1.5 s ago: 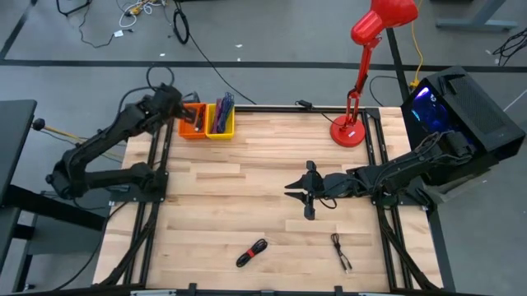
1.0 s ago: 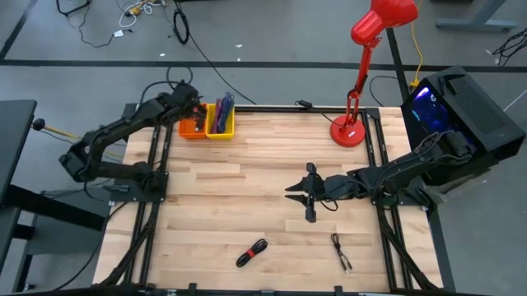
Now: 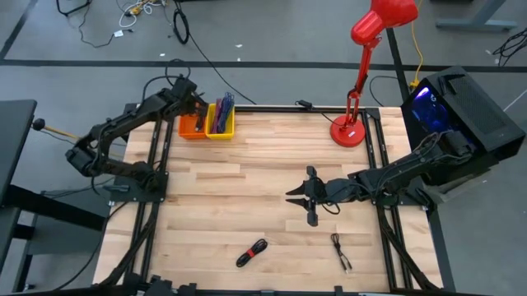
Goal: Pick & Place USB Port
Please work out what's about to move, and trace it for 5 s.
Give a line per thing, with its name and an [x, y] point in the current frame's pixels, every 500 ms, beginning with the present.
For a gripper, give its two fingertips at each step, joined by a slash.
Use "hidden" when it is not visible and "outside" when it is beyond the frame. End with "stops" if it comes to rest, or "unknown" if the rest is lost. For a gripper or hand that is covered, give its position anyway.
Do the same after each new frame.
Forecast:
robot's left gripper: [190, 103]/[191, 104] [192, 111]/[194, 111] [188, 112]/[196, 115] [203, 121]/[211, 125] [213, 164]/[220, 170] [230, 210]/[235, 217] [234, 233]/[239, 240] [237, 242]/[242, 248] [242, 252]/[248, 258] [243, 254]/[249, 261] [247, 252]/[248, 254]

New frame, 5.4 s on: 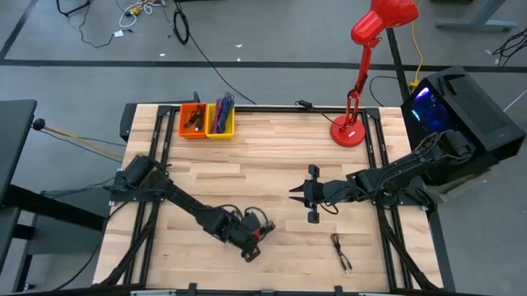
black cable with red strap: [259, 234] [227, 175] [197, 134] [190, 117] [194, 117] [196, 117] [197, 117] [198, 117] [198, 118] hidden hidden
robot's left gripper: [253, 238]/[254, 240] [222, 183]/[224, 185] [188, 141]/[190, 142] [183, 126]/[185, 126] [186, 121]/[188, 121] [186, 120]/[187, 120] [191, 124]/[193, 124] [192, 121]/[198, 121] [193, 120]/[199, 121] [195, 121]/[205, 123] [224, 133]/[230, 137]
robot's right gripper: [289, 197]/[289, 192] [290, 197]/[290, 192] [289, 197]/[290, 191] [289, 195]/[289, 190] [290, 196]/[290, 190] [290, 196]/[290, 190] [289, 200]/[290, 194] [289, 199]/[289, 194] [289, 197]/[289, 192] [289, 197]/[289, 192] [300, 193]/[300, 187]

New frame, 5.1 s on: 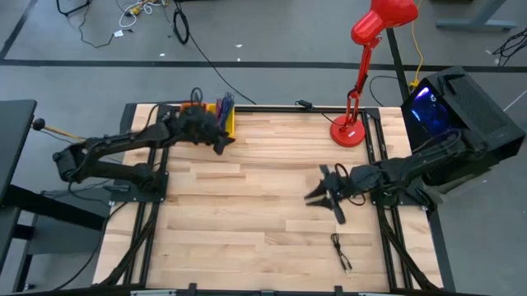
thin black USB cable: [340, 252] [340, 252] [340, 252] [340, 252] [340, 252] [340, 252] [340, 252] [338, 249] [332, 241] [313, 210] [290, 174]
robot's left gripper: [228, 135]/[234, 140] [237, 150]/[241, 159] [239, 157]/[243, 167] [238, 159]/[242, 169] [238, 159]/[242, 169] [238, 159]/[242, 169] [238, 159]/[242, 169] [238, 159]/[242, 169] [238, 159]/[242, 169] [238, 159]/[242, 169] [236, 155]/[241, 164]
robot's right gripper: [304, 201]/[303, 195] [328, 248]/[327, 245] [342, 256]/[342, 255] [341, 255]/[342, 251] [342, 254]/[344, 246] [341, 255]/[343, 247] [337, 256]/[339, 248] [334, 254]/[336, 248] [334, 248]/[334, 248] [315, 215]/[315, 215] [285, 175]/[285, 175]

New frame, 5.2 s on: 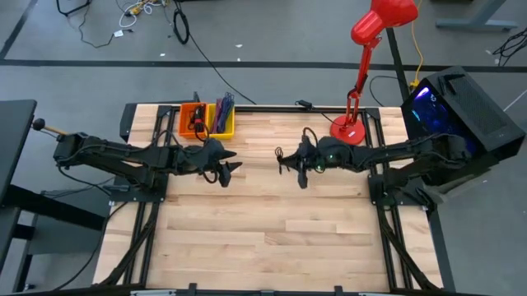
thin black USB cable: [281, 160] [278, 156] [278, 160] [278, 161] [278, 162] [275, 158] [272, 153] [269, 147] [245, 133] [215, 117] [199, 106]
robot's left gripper: [236, 154]/[241, 163] [256, 159]/[258, 170] [266, 160]/[268, 171] [271, 161]/[272, 172] [274, 163]/[275, 174] [285, 168]/[286, 177] [287, 170]/[287, 172] [280, 159]/[281, 161] [250, 143]/[251, 145] [212, 122]/[214, 123] [194, 110]/[196, 111]

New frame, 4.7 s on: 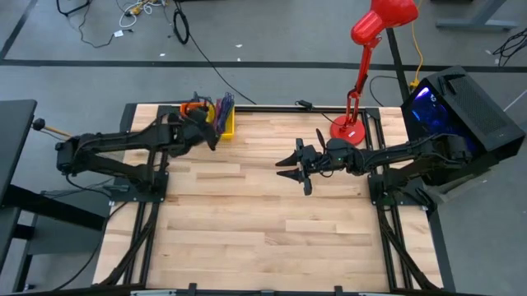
thin black USB cable: [203, 111] [197, 103] [192, 100] [189, 100] [189, 106] [190, 110] stops
robot's left gripper: [203, 116]/[205, 118] [189, 108]/[191, 109] [183, 104]/[186, 105] [186, 104]/[188, 105] [189, 115]/[191, 115] [191, 115]/[192, 115] [189, 116]/[195, 116] [190, 117]/[199, 117] [217, 118]/[223, 122] [238, 144]/[240, 152] [246, 172]/[244, 182]
robot's right gripper: [277, 173]/[276, 165] [277, 174]/[276, 166] [277, 177]/[276, 169] [278, 183]/[276, 175] [278, 184]/[276, 176] [278, 184]/[276, 176] [278, 184]/[276, 176] [278, 184]/[276, 176] [278, 185]/[276, 177] [278, 184]/[276, 176] [277, 178]/[276, 170]

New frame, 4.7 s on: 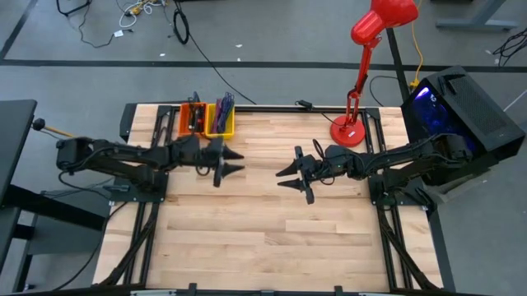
robot's left gripper: [244, 156]/[244, 165] [245, 177]/[244, 189] [235, 176]/[234, 188] [221, 163]/[222, 174] [209, 158]/[212, 168] [205, 159]/[207, 168] [206, 172]/[204, 182] stops
robot's right gripper: [278, 184]/[276, 176] [277, 175]/[276, 167] [294, 175]/[293, 167] [314, 171]/[313, 164] [318, 172]/[317, 165] [317, 172]/[317, 165] [318, 174]/[317, 167] [317, 174]/[318, 167] [318, 174]/[318, 167] [333, 165]/[332, 157] [350, 158]/[349, 150]

